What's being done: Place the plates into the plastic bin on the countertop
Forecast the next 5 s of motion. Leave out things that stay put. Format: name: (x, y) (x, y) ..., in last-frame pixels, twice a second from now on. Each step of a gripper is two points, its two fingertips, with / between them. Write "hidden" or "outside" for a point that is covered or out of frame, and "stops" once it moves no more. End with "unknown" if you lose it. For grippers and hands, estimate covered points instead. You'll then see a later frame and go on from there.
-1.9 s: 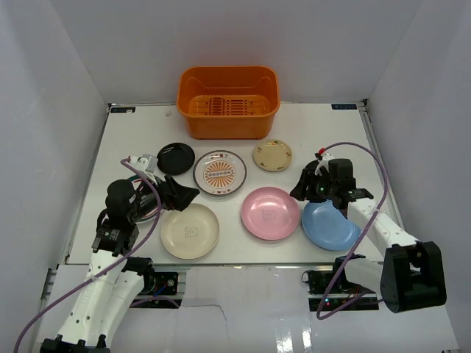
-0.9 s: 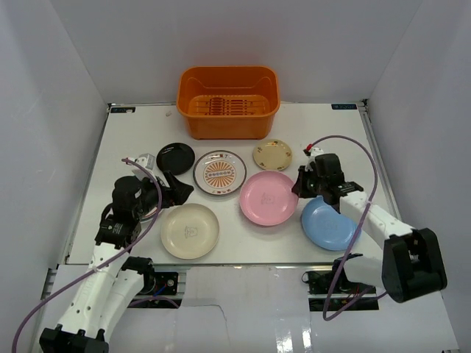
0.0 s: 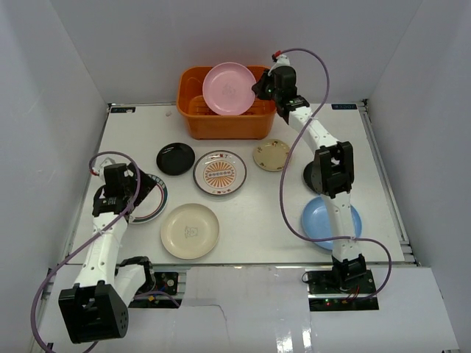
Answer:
pink plate: (230, 89) (219, 111) (219, 111) (219, 111) (219, 111) (219, 111) (219, 111) (219, 111) hidden (219, 111) hidden
large cream plate: (190, 231) (190, 231) (190, 231) (190, 231) (190, 231) (190, 231) (199, 223) (208, 215) (220, 149) (235, 98) (230, 92)
blue plate: (331, 223) (331, 223) (331, 223) (331, 223) (331, 223) (331, 223) (332, 223) (333, 223) (330, 221) (324, 217) (320, 214)
robot's left gripper: (138, 199)/(153, 182) (148, 223)/(166, 208) (163, 234)/(178, 224) (167, 229)/(183, 222) (153, 234)/(172, 224) (154, 236)/(168, 228) (168, 236)/(171, 234) (182, 226)/(182, 226) (192, 174)/(192, 174) (214, 102)/(214, 102) (206, 107)/(206, 107)
robot's right gripper: (253, 87)/(253, 87) (239, 95)/(247, 95) (251, 108)/(259, 108) (277, 186)/(288, 185) (293, 205)/(309, 205) (297, 212)/(312, 213) (300, 214)/(312, 215) (302, 215)/(312, 216) (302, 216)/(305, 216) (292, 216)/(294, 215) (292, 213)/(293, 213)

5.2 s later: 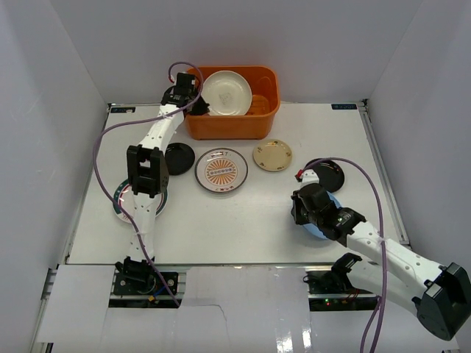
large cream plate: (226, 94) (228, 103) (229, 107) (229, 107) hidden hidden hidden hidden hidden hidden hidden
blue plate: (319, 213) (303, 173) (272, 134) (232, 97) (221, 109) stops
white plate with orange sunburst: (222, 171) (222, 171) (222, 171) (222, 171) (222, 171) (222, 171) (222, 171) (222, 170) (223, 172) (225, 166) (230, 131)
robot's left gripper: (208, 110)/(208, 110) (209, 110)/(222, 100) (169, 105)/(189, 97) (158, 172)/(180, 164) (155, 179)/(177, 171) (186, 188)/(200, 182) (199, 189)/(207, 183) (201, 182)/(204, 179) (200, 182)/(200, 182) (201, 175)/(201, 175) (203, 125)/(203, 125)
robot's right gripper: (292, 212)/(293, 211) (284, 180)/(284, 180) (241, 116)/(241, 116) (206, 107)/(206, 107) (205, 105)/(215, 96) (233, 107)/(233, 107) (247, 179)/(250, 178) (253, 191)/(256, 189) (255, 192)/(259, 189) (263, 190)/(274, 185) (273, 190)/(282, 187)

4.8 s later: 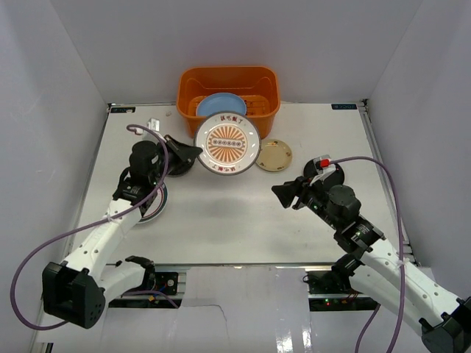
white plate with orange sunburst: (227, 143) (234, 104) (231, 91) (228, 101) (228, 107) stops
white plate with green and red rim: (140, 199) (140, 199) (140, 199) (140, 199) (140, 199) (140, 199) (140, 199) (140, 199) (153, 206) (181, 163) (215, 88)
robot's left gripper: (201, 149)/(201, 149) (213, 90)/(213, 90) (210, 95)/(210, 95) (205, 105)/(209, 102) (203, 104)/(218, 93) (185, 101)/(203, 95) (162, 160)/(184, 159) (158, 179)/(181, 178) (157, 178)/(181, 177) (148, 173)/(172, 171) (153, 174)/(178, 171)
robot's right gripper: (272, 187)/(283, 183) (272, 196)/(279, 194) (270, 200)/(278, 197) (270, 203)/(278, 201) (263, 202)/(273, 201) (232, 198)/(242, 198) (183, 201)/(192, 202) (162, 196)/(168, 197) (171, 201)/(171, 201) (204, 163)/(204, 163) (238, 94)/(238, 94)

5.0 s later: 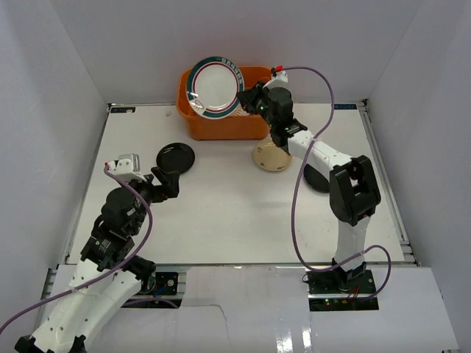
white plate with green and red rim: (215, 88) (231, 90) (230, 98) (227, 106) stops
small black plate: (176, 159) (176, 159) (176, 159) (176, 159) (176, 159) (176, 159) (177, 158) (176, 150) (196, 115) (217, 92) (221, 105)
small black plate: (324, 175) (324, 175) (324, 175) (324, 175) (324, 175) (324, 175) (324, 175) (322, 173) (320, 149) (306, 122) (280, 118)
robot's left gripper: (153, 174)/(178, 171) (158, 173)/(182, 171) (161, 175)/(185, 172) (171, 179)/(194, 173) (158, 176)/(172, 162) (158, 180)/(165, 170) (164, 167)/(164, 167) (161, 164)/(161, 164) (182, 107)/(182, 107) (202, 99)/(202, 99) (207, 106)/(209, 104)
robot's right gripper: (238, 94)/(238, 94) (249, 94)/(249, 94) (247, 100)/(250, 101) (242, 98)/(259, 102) (277, 107)/(279, 107) (325, 165)/(334, 172) (341, 181)/(350, 193) (335, 182)/(336, 184) (345, 158)/(345, 158) (322, 128)/(322, 128) (294, 125)/(294, 125)

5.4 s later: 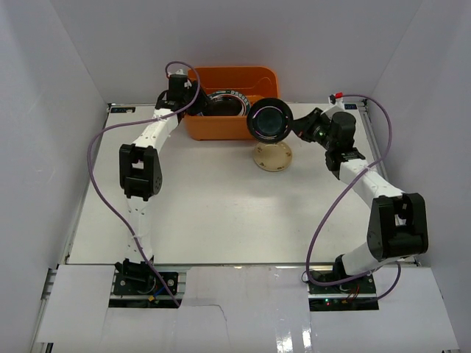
small black plate: (270, 120) (251, 103) (234, 90) (226, 98) (222, 106) stops
small beige floral plate: (272, 155) (272, 155) (272, 155) (272, 155) (272, 155) (272, 155) (272, 155) (273, 156) (276, 141) (262, 108) (234, 86)
robot's left gripper: (203, 108)/(213, 102) (191, 89)/(208, 80) (192, 159)/(208, 151) (200, 174)/(216, 166) (211, 174)/(229, 167) (225, 172)/(242, 165) (238, 168)/(253, 161) (253, 158)/(259, 155) (256, 164)/(256, 164) (244, 100)/(244, 100) (217, 99)/(217, 99)
robot's right gripper: (289, 123)/(289, 123) (270, 107)/(270, 107) (250, 83)/(250, 83) (239, 100)/(239, 100) (236, 102)/(244, 102) (231, 88)/(250, 86) (265, 109)/(275, 106) (268, 135)/(277, 133) (267, 134)/(276, 133) (288, 100)/(288, 100) (276, 113)/(276, 113)

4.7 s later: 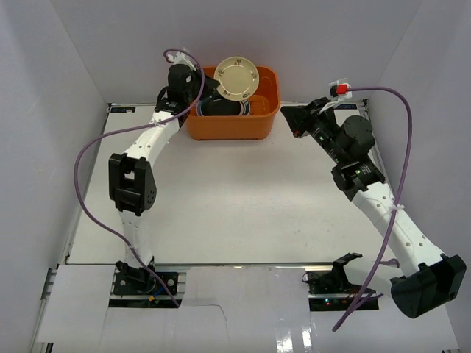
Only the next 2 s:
small beige floral plate: (236, 79) (232, 92) (227, 106) stops
robot's left gripper: (218, 83)/(218, 83) (213, 108)/(214, 107) (203, 105)/(219, 96) (182, 96)/(200, 94) (155, 169)/(176, 171)
robot's right gripper: (282, 107)/(282, 107) (271, 120)/(271, 120) (266, 121)/(275, 120) (271, 133)/(290, 130) (292, 165)/(312, 161)

